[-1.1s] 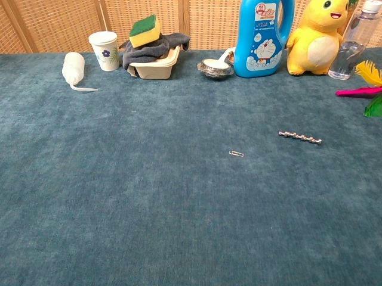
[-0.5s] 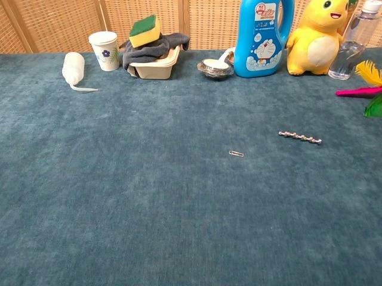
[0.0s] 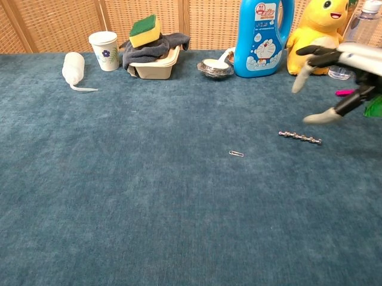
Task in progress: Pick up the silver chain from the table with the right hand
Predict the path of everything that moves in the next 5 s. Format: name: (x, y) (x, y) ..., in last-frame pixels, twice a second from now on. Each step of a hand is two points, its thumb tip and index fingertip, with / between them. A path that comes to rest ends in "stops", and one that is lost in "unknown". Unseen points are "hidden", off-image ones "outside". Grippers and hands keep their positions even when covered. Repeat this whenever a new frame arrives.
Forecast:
right robot hand: (304, 120)/(295, 91) (281, 136)/(278, 116) (279, 138)/(278, 120) (279, 138)/(279, 125) (278, 137)/(277, 127) (277, 139)/(278, 130) (279, 137)/(280, 132) (280, 139)/(281, 134) (283, 140)/(282, 133) (285, 140)/(276, 125) (287, 140)/(280, 129)

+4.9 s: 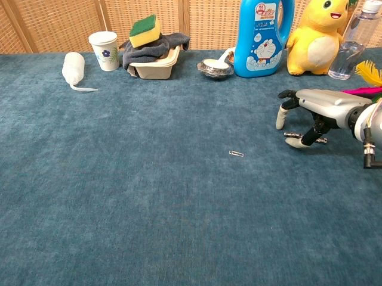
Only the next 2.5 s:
silver beaded chain: (306, 138) (306, 138) (306, 138) (307, 135) (299, 124) (287, 116)
right robot hand: (286, 140)/(279, 128) (288, 139)/(284, 132) (288, 140)/(287, 136) (290, 137)/(288, 132) (283, 125)/(281, 119) (270, 116)/(269, 109)

